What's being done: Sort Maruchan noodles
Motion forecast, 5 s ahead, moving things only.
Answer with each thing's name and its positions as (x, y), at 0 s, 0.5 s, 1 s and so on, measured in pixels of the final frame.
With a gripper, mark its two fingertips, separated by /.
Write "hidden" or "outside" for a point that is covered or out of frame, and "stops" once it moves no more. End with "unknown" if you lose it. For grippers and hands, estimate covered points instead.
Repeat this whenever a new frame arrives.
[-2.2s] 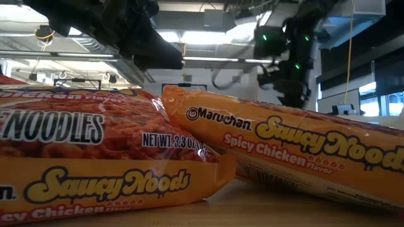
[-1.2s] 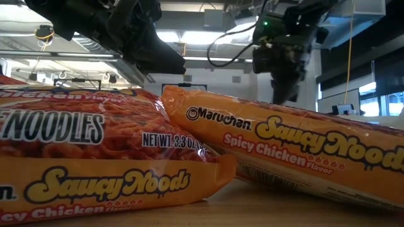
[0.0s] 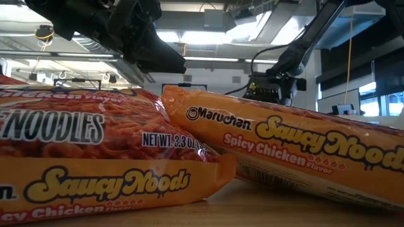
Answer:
yellow noodle packet: hidden hidden hidden hidden hidden (256, 96) (224, 59) (209, 70) (196, 84) (190, 96) (189, 107)
robot's left gripper: (186, 71)/(186, 64) (187, 70)/(186, 63) (187, 70)/(186, 63) (187, 70)/(186, 64) (187, 70)/(186, 63) (170, 58)/(169, 50) (143, 78)/(140, 73) (136, 94)/(135, 91) (139, 104)/(139, 101) (142, 113)/(143, 111) (146, 110)/(147, 108)
robot's right gripper: (255, 132)/(262, 153) (259, 137)/(263, 156) (262, 141)/(263, 152) (260, 143)/(260, 144) (265, 126)/(265, 126) (256, 89)/(256, 89) (227, 48)/(227, 48) (200, 56)/(200, 56) (192, 81)/(192, 81) (187, 90)/(187, 90) (188, 106)/(188, 106)

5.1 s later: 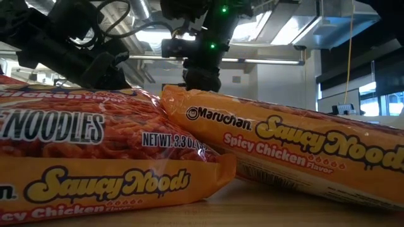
robot's left gripper: (146, 109)/(148, 106) (147, 109)/(148, 107) (147, 109)/(148, 107) (147, 109)/(148, 107) (148, 110)/(149, 107) (143, 94)/(145, 91) (140, 81)/(142, 77) (139, 99)/(141, 96) (142, 104)/(144, 102) (142, 104)/(144, 101) (145, 101)/(147, 97)
robot's right gripper: (186, 110)/(186, 110) (180, 113)/(180, 113) (180, 107)/(181, 103) (216, 72)/(216, 72) (243, 85)/(243, 87) (246, 94)/(245, 97) (240, 99)/(241, 99) (243, 108)/(248, 106) (230, 121)/(236, 121) (243, 113)/(247, 114) (220, 122)/(226, 123)

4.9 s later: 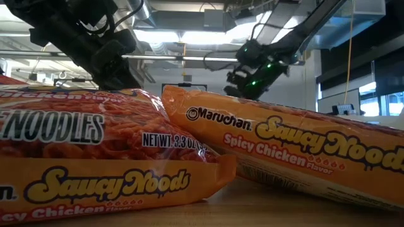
robot's left gripper: (144, 101)/(147, 98) (146, 99)/(148, 96) (146, 100)/(148, 96) (146, 100)/(148, 95) (150, 93)/(151, 87) (151, 92)/(151, 85) (151, 92)/(152, 85) (152, 91)/(152, 85) (152, 91)/(153, 86) (155, 86)/(157, 81) (165, 68)/(168, 60)
robot's right gripper: (223, 119)/(228, 119) (220, 136)/(226, 136) (252, 144)/(256, 144) (264, 120)/(265, 123) (259, 124)/(263, 129) (256, 138)/(265, 148) (255, 132)/(262, 148) (255, 138)/(259, 148) (256, 142)/(256, 142) (263, 115)/(263, 115) (262, 87)/(262, 87)

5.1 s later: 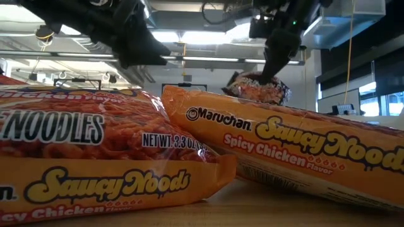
black noodle packet: (258, 92) (228, 71) (207, 56) (200, 51) (193, 39) (183, 17) (174, 3) (175, 2) (175, 3) (177, 9) (180, 16)
robot's left gripper: (168, 62)/(171, 54) (180, 51)/(184, 34) (191, 53)/(195, 31) (198, 63)/(203, 44) (199, 57)/(201, 50) (187, 16)/(187, 7) outside outside outside (155, 13)/outside outside
robot's right gripper: (261, 84)/(261, 84) (232, 51)/(232, 51) (216, 49)/(216, 49) (208, 41)/(208, 41) (206, 32)/(207, 34) (241, 19)/(240, 32) outside/(200, 14) outside/(182, 5) (181, 0)/(182, 3) (187, 19)/(188, 22) (188, 30)/(189, 32)

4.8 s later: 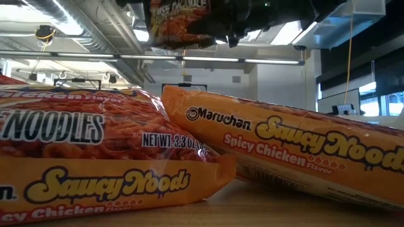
black noodle packet: (180, 17) (179, 15) (173, 16) (168, 17) (155, 21) (116, 40) (77, 59) (55, 71) (60, 72) (62, 77) (60, 95)
robot's left gripper: (154, 1)/outside outside (188, 27)/(183, 11) (183, 29)/(181, 23) (153, 27)/(149, 23) (83, 18)/(77, 11) (30, 67)/(20, 63) (54, 90)/(49, 90) (50, 96)/(46, 97) (65, 84)/(58, 84) (64, 101)/(58, 102)
robot's right gripper: (188, 30)/(189, 32) (188, 29)/(189, 31) (188, 31)/(189, 33) (188, 31)/(189, 34) (193, 30)/(192, 40) (200, 32)/(194, 45) (199, 29)/(193, 42) (199, 30)/(193, 43) (199, 30)/(193, 43) (199, 34)/(193, 47) (197, 27)/(191, 41)

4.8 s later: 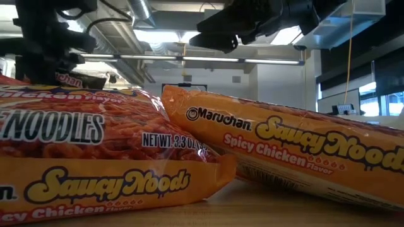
black noodle packet: (58, 91) (63, 101) hidden hidden hidden hidden hidden hidden hidden hidden hidden
robot's left gripper: (61, 100)/(54, 101) (63, 105)/(58, 105) (65, 113)/(62, 114) (65, 114)/(62, 115) (73, 107)/(70, 108) (96, 80)/(95, 77) (96, 74)/(96, 62) outside outside outside outside
robot's right gripper: (197, 28)/(191, 42) (197, 27)/(190, 41) (197, 28)/(190, 41) (197, 28)/(190, 40) (197, 28)/(190, 40) (197, 28)/(190, 40) (198, 32)/(192, 44) (201, 39)/(194, 50) (199, 32)/(193, 47) (194, 18)/(185, 38) (184, 29)/(177, 48)

